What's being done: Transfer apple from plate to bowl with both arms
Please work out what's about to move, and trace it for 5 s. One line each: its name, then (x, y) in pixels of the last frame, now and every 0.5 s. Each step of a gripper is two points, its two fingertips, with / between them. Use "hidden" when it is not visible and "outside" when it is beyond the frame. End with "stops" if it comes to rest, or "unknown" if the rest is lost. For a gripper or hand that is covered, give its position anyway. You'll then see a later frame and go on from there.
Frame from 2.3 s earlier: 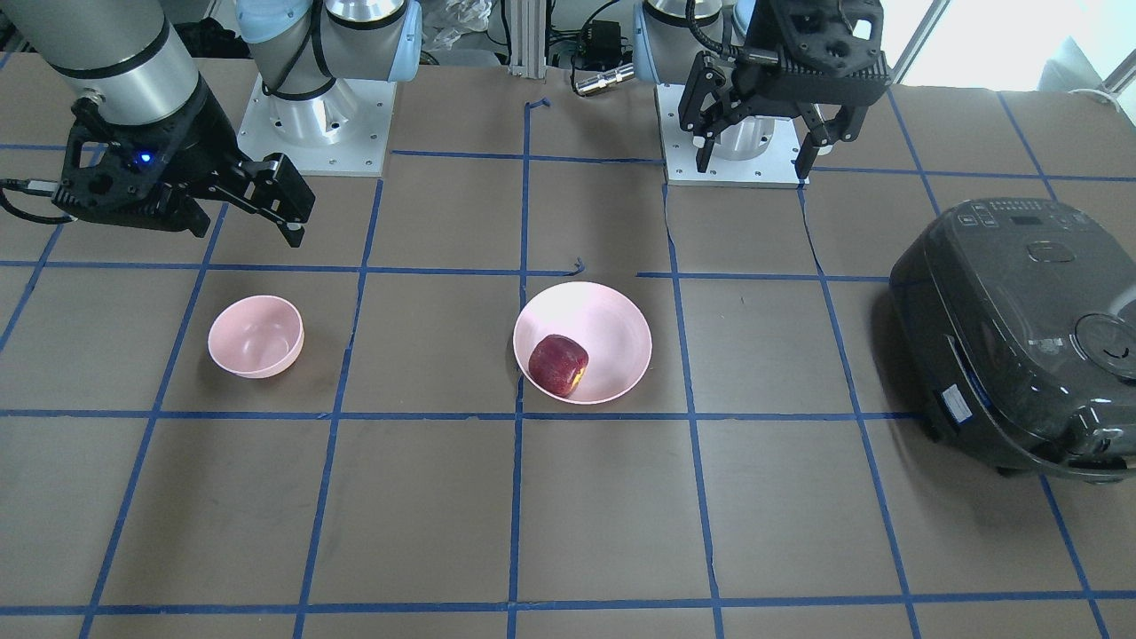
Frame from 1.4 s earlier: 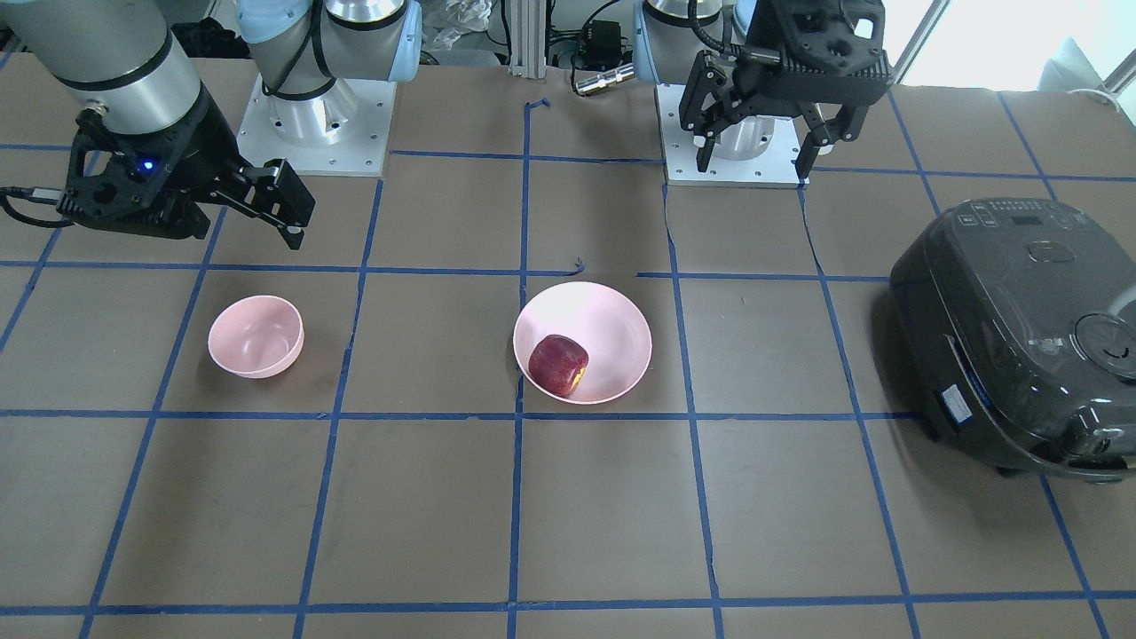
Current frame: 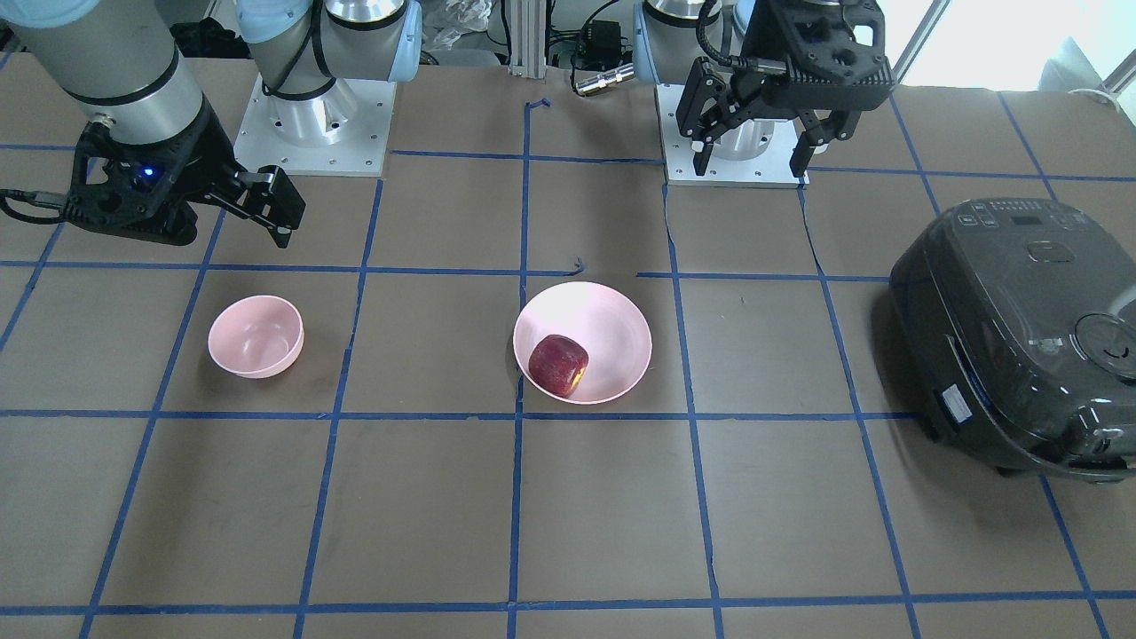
small pink bowl: (256, 335) (256, 335) (256, 335) (256, 335) (256, 335) (257, 335) (261, 335) (269, 336) (299, 338) (330, 340) (370, 343)
robot's left gripper: (790, 173)/(702, 172) (791, 173)/(703, 173) (791, 171)/(703, 171) (789, 175)/(700, 175) (782, 185)/(694, 185) (718, 259)/(636, 261) (640, 313)/(567, 316) (612, 344)/(545, 340) (587, 360)/(527, 338) (586, 370)/(533, 340) (580, 374)/(539, 350)
robot's right gripper: (270, 241)/(182, 225) (272, 244)/(185, 229) (277, 251)/(190, 238) (263, 289)/(183, 282) (237, 308)/(167, 308) (240, 323)/(176, 324) (242, 332)/(201, 333) (232, 336)/(229, 336) (222, 336)/(220, 336) (285, 339)/(282, 339) (336, 340)/(334, 340)

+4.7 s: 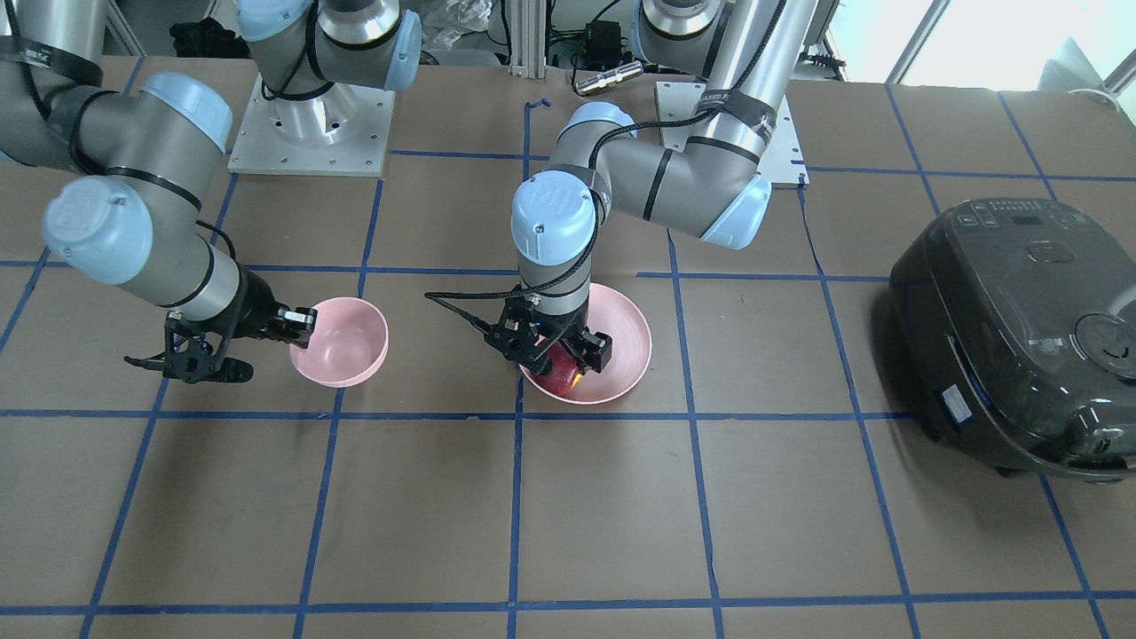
red apple: (559, 367) (569, 371) (574, 369) (572, 357) (570, 346) (522, 341) (469, 338) (425, 336) (430, 338) (431, 348) (431, 351)
small pink bowl: (339, 341) (383, 344) (415, 346) (423, 346) stops
robot's left gripper: (586, 371)/(533, 342) (581, 375)/(542, 352) (618, 370)/(569, 353) (630, 343)/(575, 340) (601, 332)/(548, 338) (516, 312)/(464, 322) (449, 317)/(398, 327) (447, 324)/(398, 333) (451, 326)/(403, 335) (455, 330)/(405, 337) (472, 328)/(409, 331)
robot's right gripper: (303, 340)/(301, 340) (351, 342)/(348, 341) (388, 340)/(385, 340) (405, 332)/(389, 330) (391, 338)/(350, 331) (320, 340)/(250, 325) (254, 334)/(180, 318) (245, 324)/(170, 307) (243, 322)/(167, 305) (231, 320)/(153, 302) (219, 317)/(138, 299)

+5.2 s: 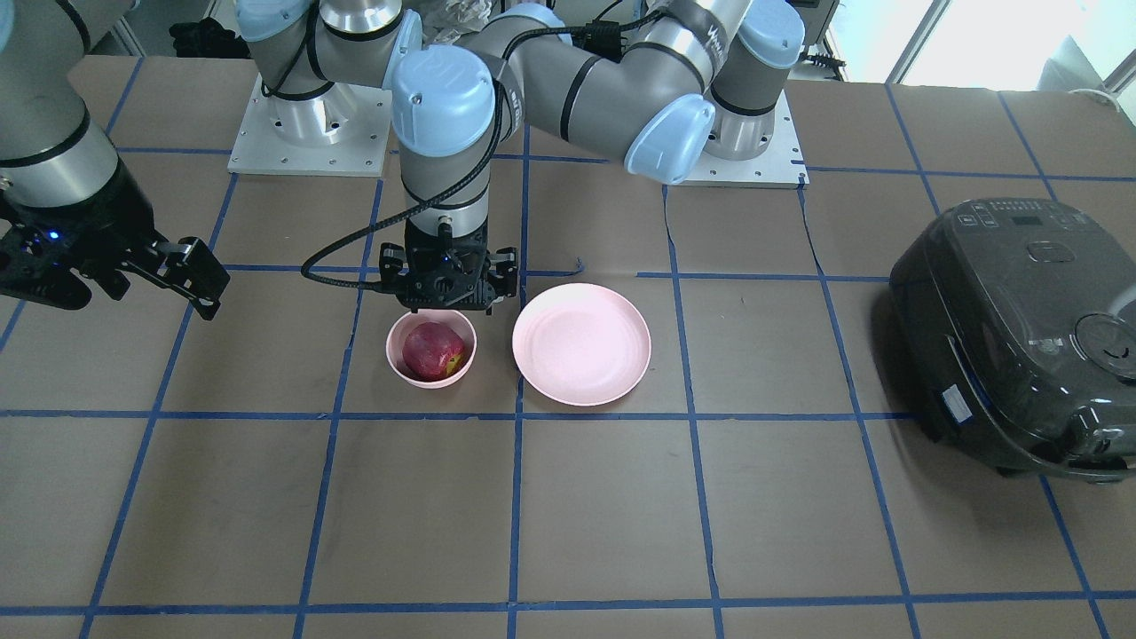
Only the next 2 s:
robot's left gripper: (485, 313)/(418, 313) (545, 221)/(463, 211) (656, 175)/(570, 167) (778, 203)/(688, 198) (807, 221)/(714, 217)
robot's right gripper: (213, 312)/(129, 293) (265, 282)/(176, 270) (307, 254)/(216, 249) (313, 234)/(223, 229) (314, 225)/(224, 220)

